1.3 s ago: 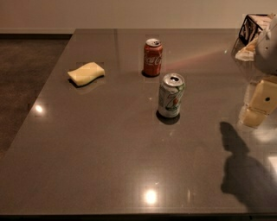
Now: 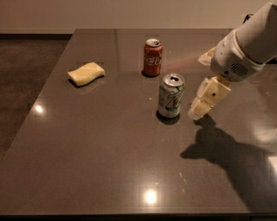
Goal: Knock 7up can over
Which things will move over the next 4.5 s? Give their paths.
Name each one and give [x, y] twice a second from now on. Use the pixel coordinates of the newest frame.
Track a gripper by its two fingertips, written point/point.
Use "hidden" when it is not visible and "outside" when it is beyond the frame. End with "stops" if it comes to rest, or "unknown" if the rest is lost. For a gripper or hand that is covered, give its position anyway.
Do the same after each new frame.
green and white 7up can: [171, 95] [171, 95] [171, 95] [168, 96] [164, 92] [159, 90] [155, 94] [153, 97] [154, 98] [144, 100]
robot gripper: [192, 116]/[199, 60] [175, 114]/[185, 65] [158, 112]/[171, 70] [153, 103]/[163, 76] [148, 96]/[157, 74] [144, 94]/[151, 73] [142, 101]/[147, 79] [141, 106]/[145, 85] [142, 108]/[145, 87] [140, 115]/[143, 84]

